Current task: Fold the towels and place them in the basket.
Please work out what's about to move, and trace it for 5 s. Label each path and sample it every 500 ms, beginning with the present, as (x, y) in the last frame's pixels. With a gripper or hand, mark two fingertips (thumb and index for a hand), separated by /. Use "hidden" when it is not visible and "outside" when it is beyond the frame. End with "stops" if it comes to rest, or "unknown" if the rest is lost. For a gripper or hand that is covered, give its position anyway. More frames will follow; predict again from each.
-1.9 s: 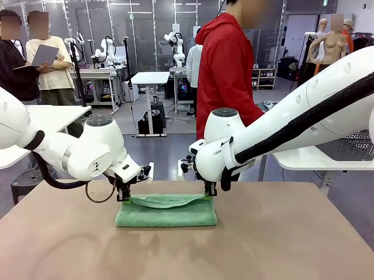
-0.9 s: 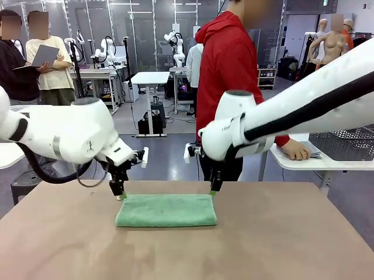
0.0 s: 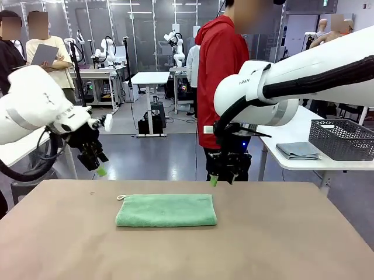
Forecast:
gray towel: hidden hidden hidden hidden (269, 94) (267, 97) (261, 104) (258, 110) (257, 118) (271, 104) hidden
hand on the left: outside (258, 150)/(253, 156) (256, 149)/(252, 155) (257, 153)/(251, 159) outside (272, 82)/(275, 83) (275, 97)/(277, 101) (275, 104)/(277, 108) (279, 107)/(282, 111) (298, 87)/(300, 90) outside
hand on the right: outside outside outside outside (266, 78)/(269, 75) (270, 74)/(274, 72) (268, 81)/(272, 79) (264, 87)/(268, 86) (261, 95)/(264, 97) (279, 81)/(284, 79) outside
robot's left gripper: (103, 173)/(106, 159) (88, 164)/(94, 152) (82, 168)/(91, 156) stops
robot's right gripper: (229, 183)/(213, 184) (233, 184)/(217, 186) (237, 181)/(215, 181) (230, 192)/(207, 188) (228, 193)/(205, 189) (222, 199)/(200, 195) (221, 209)/(199, 205) (221, 209)/(200, 206) (219, 209)/(198, 206) (215, 211)/(201, 209) (213, 211)/(203, 209)

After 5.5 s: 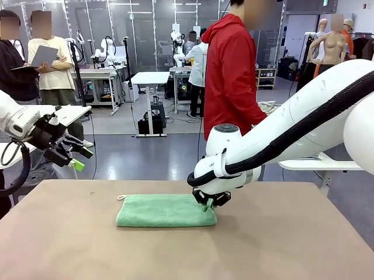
light green towel: (167, 211) (178, 210) (197, 208) (197, 207) (185, 208) (179, 207) (172, 207) (169, 207) stops
robot's right gripper: (209, 211)/(208, 211) (215, 210)/(214, 210) (241, 203)/(239, 203) (228, 192)/(227, 192) (196, 190)/(195, 189) (178, 193)/(176, 193) (165, 195)/(164, 194) (164, 192)/(162, 192) (159, 195)/(158, 194) (161, 194)/(149, 188) (173, 193)/(158, 186)

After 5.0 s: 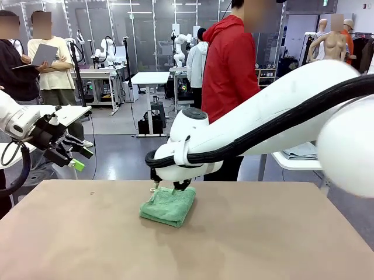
robot's right gripper: (173, 193)/(158, 186) (198, 197)/(182, 190) (200, 199)/(184, 192) (200, 199)/(184, 192) (200, 199)/(184, 192) (198, 205)/(183, 197) (194, 205)/(180, 197) (193, 204)/(181, 198) (187, 200)/(185, 200) stops

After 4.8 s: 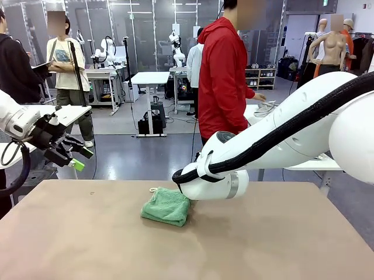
light green towel: (167, 206) (184, 202) (231, 204) (278, 205) (286, 204) stops
white towel: (266, 108) (267, 107) (275, 94) (271, 102) (248, 115) (220, 128) (201, 130) (195, 144) (199, 165) (193, 168) (182, 155)
hand on the left: outside outside (250, 125)/(249, 132) (262, 100)/(263, 106) (249, 100)/(248, 106) (226, 99)/(228, 105) (196, 105)/(200, 113) (182, 120)/(184, 129) (178, 141)/(176, 148) (171, 144)/(170, 152) (151, 130)/(158, 140)
hand on the right: (262, 101)/(266, 99) (269, 99)/(273, 97) (278, 75)/(282, 73) (270, 81)/(273, 81) (246, 93)/(248, 95) (221, 95)/(225, 101) (211, 113)/(212, 120) (213, 130)/(212, 137) (221, 147)/(221, 153) (222, 152)/(221, 159) (216, 136)/(213, 143)
robot's right gripper: (188, 200)/(186, 199) (204, 194)/(203, 193) (248, 196)/(247, 195) (291, 192)/(290, 192) (299, 193)/(293, 192) (305, 183)/(292, 180) (311, 167)/(289, 163) (323, 174)/(296, 172) stops

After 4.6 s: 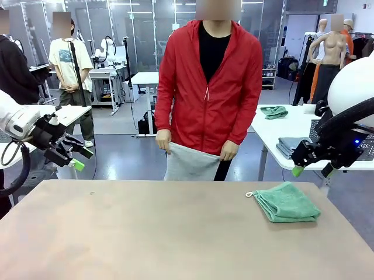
white towel: (192, 167) (179, 152) (176, 181) (173, 210) (170, 233) stops
hand on the left: (169, 143)/(169, 152) (147, 127)/(155, 137) (141, 150)/(147, 160) (135, 173)/(139, 183) (133, 189)/(136, 198) (146, 179)/(149, 186) (162, 176)/(162, 182) (178, 178)/(176, 185) (215, 151)/(215, 156) (252, 124)/(255, 127) outside
hand on the right: (222, 153)/(221, 160) (214, 132)/(211, 138) (214, 156)/(214, 159) (214, 181)/(217, 180) (216, 196)/(222, 193) (224, 173)/(231, 176) outside outside outside outside outside
robot's left gripper: (83, 168)/(91, 156) (83, 168)/(91, 156) (83, 168)/(91, 156) (83, 168)/(91, 156) (83, 168)/(91, 156) (86, 167)/(97, 153) (109, 179)/(122, 163) (103, 213)/(119, 193) (103, 224)/(113, 202) (106, 227)/(115, 204) (105, 228)/(115, 205)
robot's right gripper: (322, 176)/(296, 174) (322, 176)/(296, 174) (322, 176)/(296, 174) (322, 176)/(296, 174) (322, 176)/(296, 174) (296, 176)/(277, 185) (234, 204)/(231, 224) (222, 223)/(228, 248) (221, 225)/(223, 250) stops

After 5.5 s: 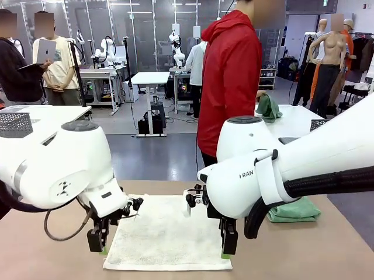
dark green towel: (268, 109) (269, 110) (264, 113) (269, 113) (281, 112) (290, 116) (293, 127) (287, 127) (283, 127) stops
hand on the left: outside (268, 119)/(268, 124) (271, 116)/(269, 122) (277, 121)/(275, 127) (296, 106)/(296, 111) (302, 105)/(302, 110) (289, 126)/(285, 134) (276, 131)/(272, 137) (269, 132)/(265, 138) (281, 128)/(280, 133) (293, 123)/(294, 129)
hand on the right: (262, 95)/(266, 93) (271, 93)/(276, 92) (261, 91)/(267, 89) (267, 96)/(272, 93) (280, 91)/(285, 89) (288, 88)/(293, 86) outside outside outside outside outside
robot's left gripper: (104, 253)/(115, 226) (104, 267)/(114, 237) (106, 268)/(114, 238) (105, 271)/(113, 243) (105, 271)/(114, 245) (106, 270)/(113, 248) (105, 270)/(110, 255) (108, 263)/(109, 261) (109, 263)/(109, 261) (109, 263)/(109, 261) (113, 245)/(113, 243)
robot's right gripper: (223, 232)/(225, 259) (229, 246)/(232, 275) (226, 250)/outside (225, 253)/outside (225, 258)/outside (226, 257)/outside (227, 264)/outside (227, 271)/(228, 274) (227, 270)/(227, 272) (226, 269)/(226, 271) (220, 248)/(220, 249)

